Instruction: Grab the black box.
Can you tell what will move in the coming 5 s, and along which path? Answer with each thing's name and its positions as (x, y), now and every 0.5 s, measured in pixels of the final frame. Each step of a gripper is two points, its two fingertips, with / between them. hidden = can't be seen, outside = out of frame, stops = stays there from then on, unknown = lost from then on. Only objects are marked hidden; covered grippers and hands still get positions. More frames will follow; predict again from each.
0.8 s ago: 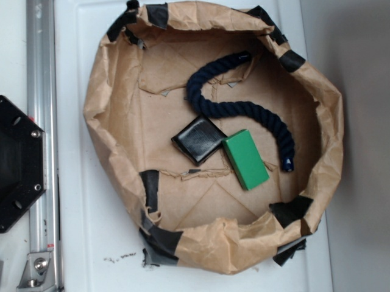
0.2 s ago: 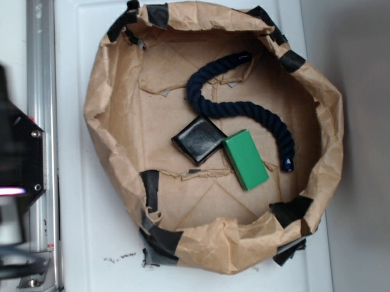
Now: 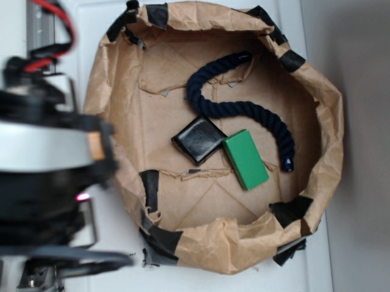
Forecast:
black box: (199, 140) (199, 140) (199, 140) hidden hidden hidden hidden (215, 132) (215, 132) (213, 133) (210, 134)
green block: (246, 159) (246, 159) (246, 159) (246, 159) (246, 159) (254, 158) (255, 156) (248, 155) (248, 155) (250, 154) (252, 153)
robot gripper: (85, 222)/(67, 100) (148, 197)/(120, 110) (188, 178)/(155, 113) (201, 171)/(168, 112) (219, 167)/(186, 116) (227, 168)/(196, 119) (222, 174)/(194, 122) (188, 168)/(170, 103) (192, 163)/(176, 97) (210, 161)/(196, 106) (217, 156)/(206, 114)

